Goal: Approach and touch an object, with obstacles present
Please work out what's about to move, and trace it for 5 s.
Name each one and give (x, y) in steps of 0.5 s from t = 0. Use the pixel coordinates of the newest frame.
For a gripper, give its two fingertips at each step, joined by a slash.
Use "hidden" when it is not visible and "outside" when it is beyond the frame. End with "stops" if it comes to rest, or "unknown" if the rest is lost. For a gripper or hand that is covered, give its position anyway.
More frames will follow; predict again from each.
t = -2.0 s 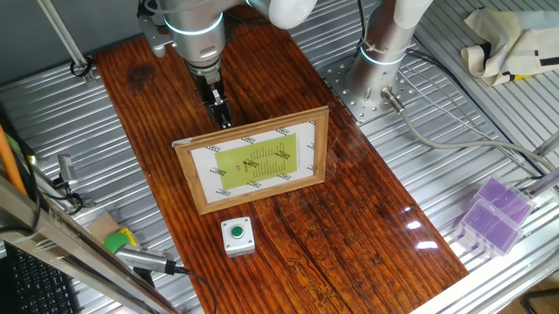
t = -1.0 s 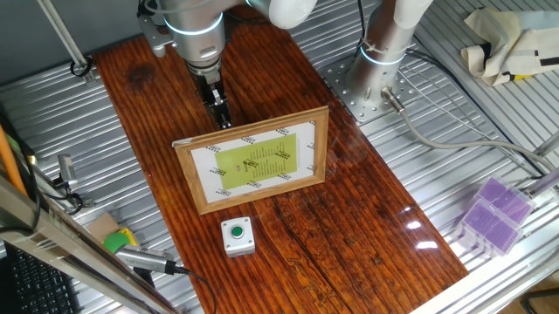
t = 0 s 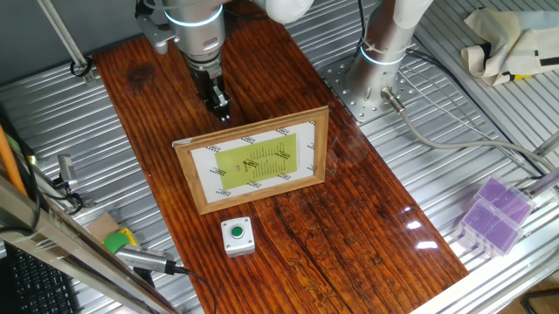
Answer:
gripper: (223, 123)/(210, 107) (217, 117)/(216, 116) (217, 115)/(217, 115) (219, 114)/(219, 114) (221, 121)/(221, 121) (221, 124)/(221, 124) (219, 135)/(219, 135) (219, 143)/(219, 143) (221, 141)/(221, 141) (220, 149)/(220, 149) (219, 150)/(219, 150)

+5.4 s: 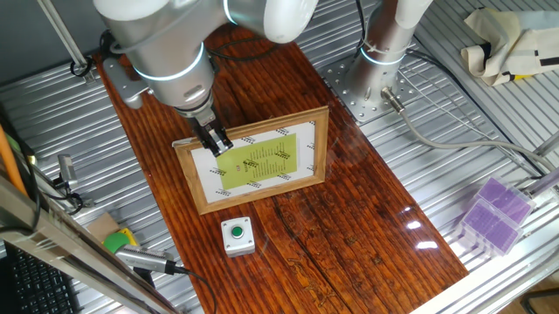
gripper: (219, 150)/(219, 150) (219, 150)/(219, 150) (222, 167)/(222, 167) (219, 191)/(219, 191) (224, 206)/(224, 206) (229, 212)/(229, 212) (231, 214)/(231, 214) stops

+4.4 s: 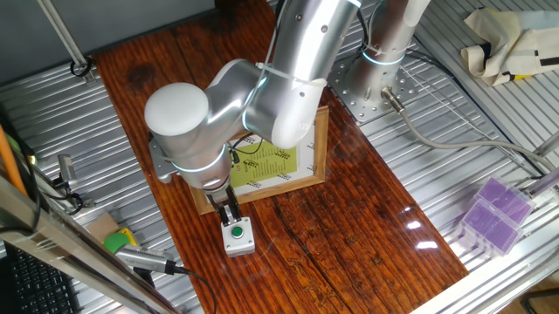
gripper: (234, 217)/(234, 217) (234, 217)/(234, 217) (234, 217)/(234, 217) (234, 217)/(234, 217) (234, 217)/(234, 217) (234, 216)/(234, 216) (231, 214)/(231, 214) (224, 207)/(224, 207) (204, 204)/(204, 204) (178, 195)/(178, 195) (179, 196)/(179, 196)

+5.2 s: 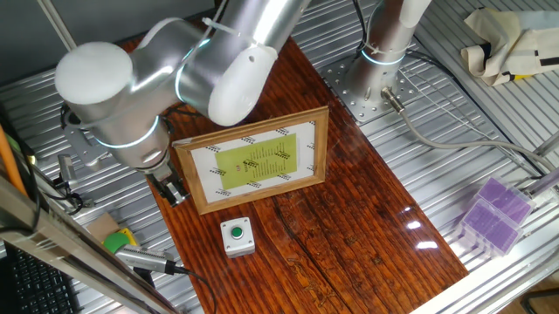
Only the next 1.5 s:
gripper: (178, 198)/(178, 198) (178, 198)/(178, 198) (179, 197)/(179, 197) (163, 178)/(163, 178)

